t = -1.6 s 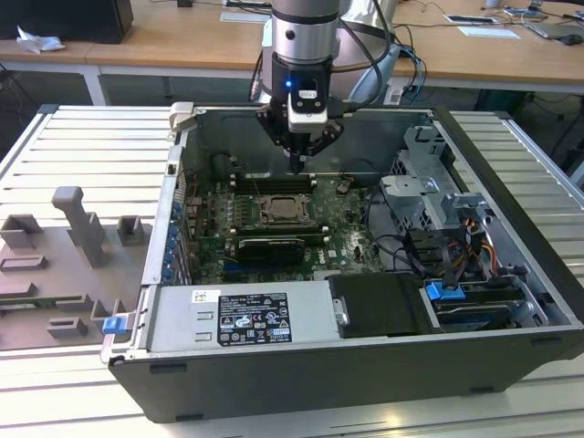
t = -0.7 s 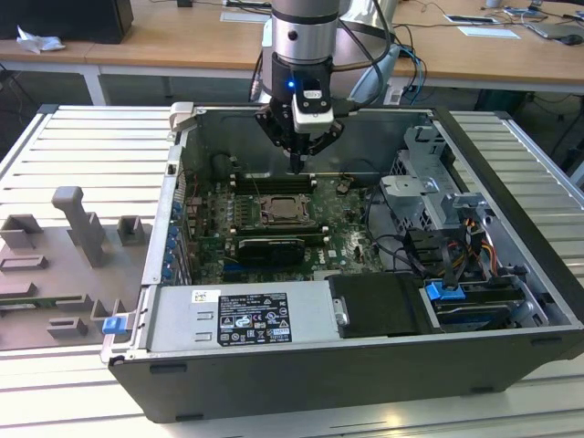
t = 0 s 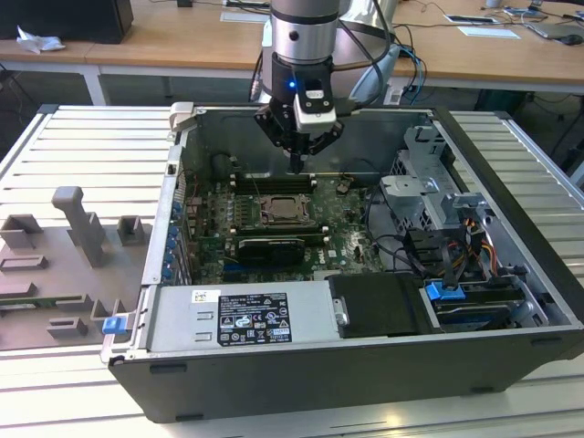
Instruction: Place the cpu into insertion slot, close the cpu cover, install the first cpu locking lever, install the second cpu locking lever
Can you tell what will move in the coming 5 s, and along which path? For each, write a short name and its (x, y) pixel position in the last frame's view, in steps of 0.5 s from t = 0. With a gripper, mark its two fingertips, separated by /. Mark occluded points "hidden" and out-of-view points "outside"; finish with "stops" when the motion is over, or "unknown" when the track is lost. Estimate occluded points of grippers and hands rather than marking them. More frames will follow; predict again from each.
gripper: (297, 174)/(297, 174) (297, 174)/(297, 174) (297, 174)/(296, 174) (292, 174)/(292, 174) (289, 174)/(288, 174) (287, 174)/(287, 174) stops

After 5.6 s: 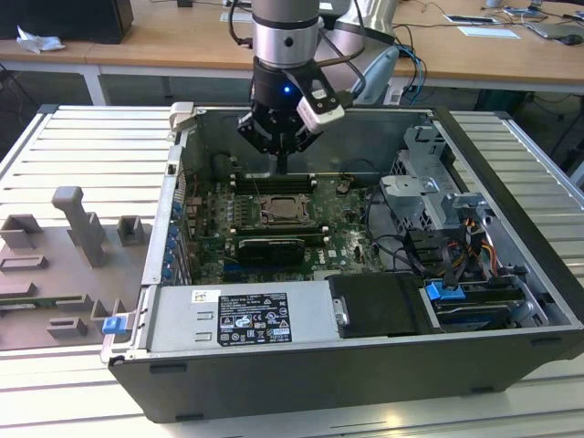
gripper: (282, 175)/(282, 175) (282, 175)/(281, 175) (281, 175)/(281, 175) (274, 175)/(274, 176) (264, 176)/(264, 176) (256, 179)/(255, 179) (248, 181)/(247, 181) (245, 180)/(244, 180) stops

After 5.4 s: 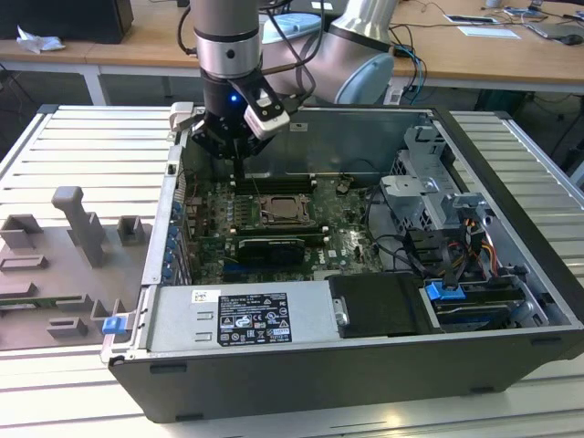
metal CPU locking lever: (256, 186) (257, 186) (258, 186) (258, 185) (259, 185) (259, 185) (260, 184) (263, 184) (267, 185) (271, 185) (274, 186)
gripper: (240, 179)/(239, 179) (242, 176)/(242, 177) (248, 175)/(247, 175) (249, 175)/(249, 175) (251, 175)/(251, 175) (254, 175)/(253, 175) (256, 176)/(255, 176) (258, 176)/(258, 176) (261, 176)/(261, 176) (264, 176)/(264, 176) (265, 173)/(264, 173)

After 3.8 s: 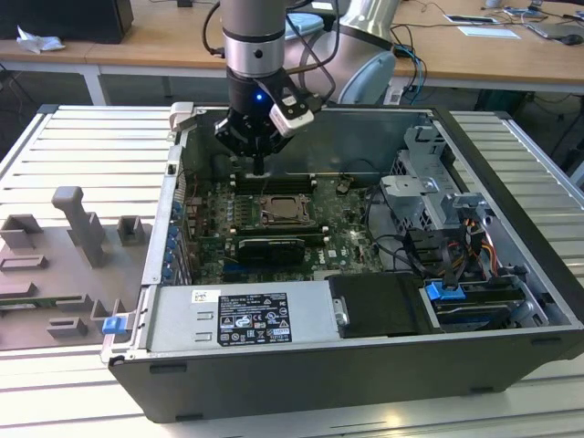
metal CPU locking lever: (266, 184) (269, 185) (273, 186) (276, 186) stops
gripper: (260, 176)/(259, 176) (263, 176)/(263, 176) (265, 173)/(264, 173) (265, 173)/(265, 173) (269, 174)/(268, 174) (272, 175)/(272, 175) (273, 179)/(272, 179) (273, 180)/(272, 180) (273, 180)/(272, 180) (274, 181)/(274, 181) (278, 182)/(277, 182)

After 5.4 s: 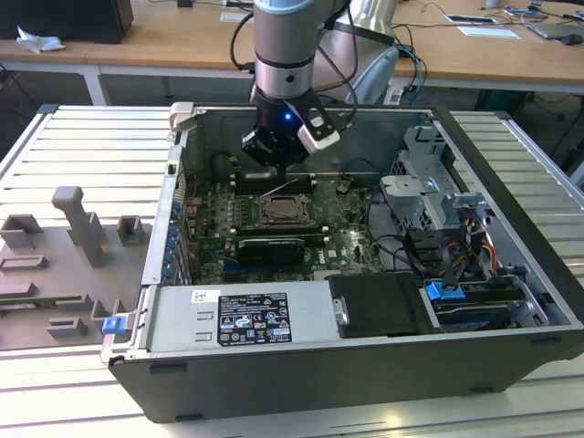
gripper: (281, 183)/(281, 183) (284, 182)/(283, 182) (285, 183)/(284, 183) (286, 183)/(285, 183) (286, 183)/(286, 183) (288, 184)/(287, 184) (289, 184)/(289, 184) (291, 187)/(291, 187) (291, 189)/(291, 189) (292, 192)/(291, 192) (292, 194)/(292, 194)

